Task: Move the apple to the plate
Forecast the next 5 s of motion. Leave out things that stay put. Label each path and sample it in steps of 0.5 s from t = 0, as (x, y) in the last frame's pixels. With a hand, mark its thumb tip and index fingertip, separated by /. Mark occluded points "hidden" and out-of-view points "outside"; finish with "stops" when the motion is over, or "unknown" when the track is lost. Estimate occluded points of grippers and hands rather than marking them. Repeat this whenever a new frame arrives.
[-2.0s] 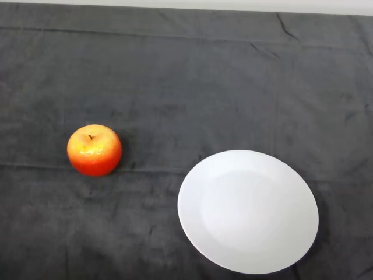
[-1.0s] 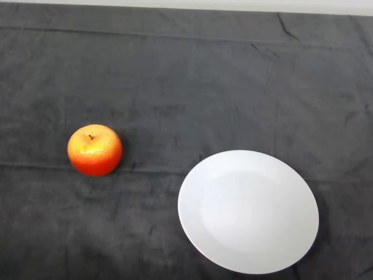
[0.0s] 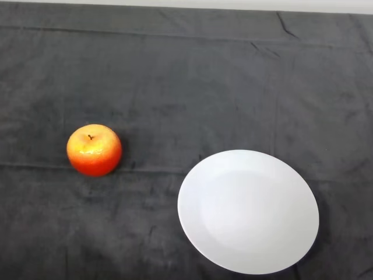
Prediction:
red and yellow apple: (94, 150) (94, 150) (94, 150) (94, 150) (94, 150) (94, 150) (94, 150) (94, 150) (93, 148) (93, 145) (104, 139)
black robot hand: outside outside outside (24, 181)/(0, 73) (62, 195)/(25, 86) (86, 198)/(61, 91) (95, 184)/(73, 78) (99, 194)/(80, 93) (104, 177)/(108, 120) (104, 174)/(108, 117) (113, 170)/(122, 113)

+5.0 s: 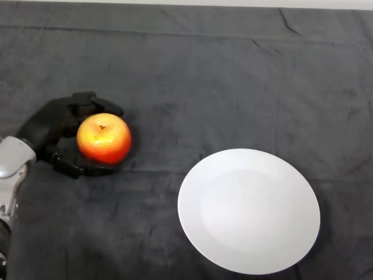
red and yellow apple: (104, 139) (126, 119) (157, 125) (177, 115) (219, 115) (260, 117) (256, 139) (248, 167) (257, 177) (252, 174) (253, 175)
black robot hand: (113, 170)/(122, 113) (132, 153)/(147, 92) (161, 158)/(178, 97) (180, 149)/(199, 89) (221, 150)/(241, 88) (257, 153)/(287, 90) (250, 174)/(284, 116) (244, 201)/(277, 143) (247, 214)/(286, 136) (232, 225)/(276, 111) (210, 203)/(245, 85)

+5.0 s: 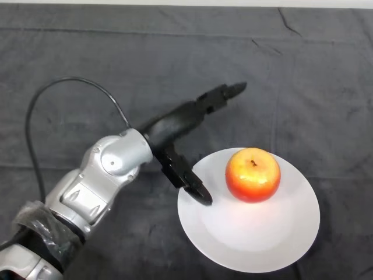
black robot hand: (210, 203)/(245, 85) (168, 190)/(188, 61) (129, 166)/(128, 31) (100, 157)/(82, 10) (58, 149)/(16, 1) (26, 166)/(0, 23) outside outside outside outside outside

